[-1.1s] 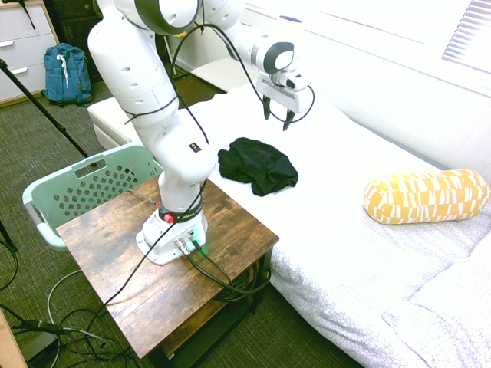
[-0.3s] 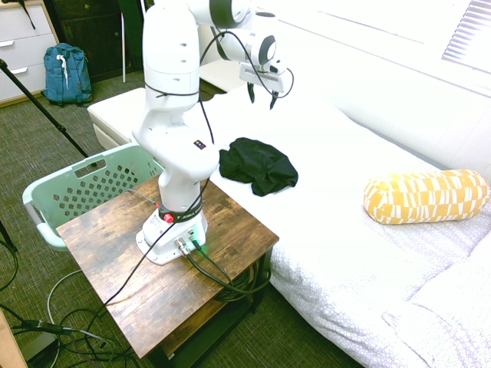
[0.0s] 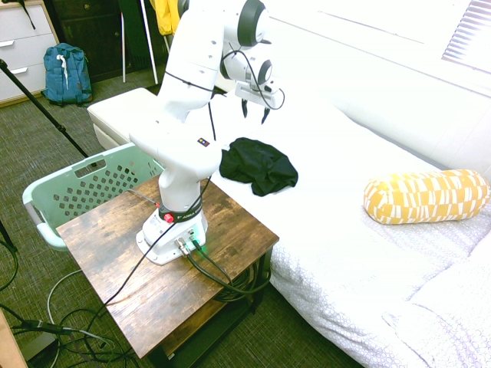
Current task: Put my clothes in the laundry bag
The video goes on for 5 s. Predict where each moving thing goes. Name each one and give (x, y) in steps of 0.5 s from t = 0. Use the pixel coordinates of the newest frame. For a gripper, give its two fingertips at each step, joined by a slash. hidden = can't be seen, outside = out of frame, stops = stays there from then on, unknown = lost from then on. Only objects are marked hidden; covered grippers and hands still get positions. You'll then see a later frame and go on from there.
black garment: (258, 165) (258, 165) (257, 166) (256, 167) (256, 167) (254, 164) (249, 150) (195, 123) (144, 129) (124, 155) (123, 175)
robot gripper: (245, 117)/(262, 123) (241, 146)/(257, 153) (238, 159)/(254, 166) (240, 163)/(250, 168) (244, 164)/(248, 166) (244, 156)/(248, 157) (241, 126)/(247, 128) (186, 91)/(192, 92) (130, 98)/(137, 99) (107, 128)/(114, 127) (104, 147)/(114, 146)

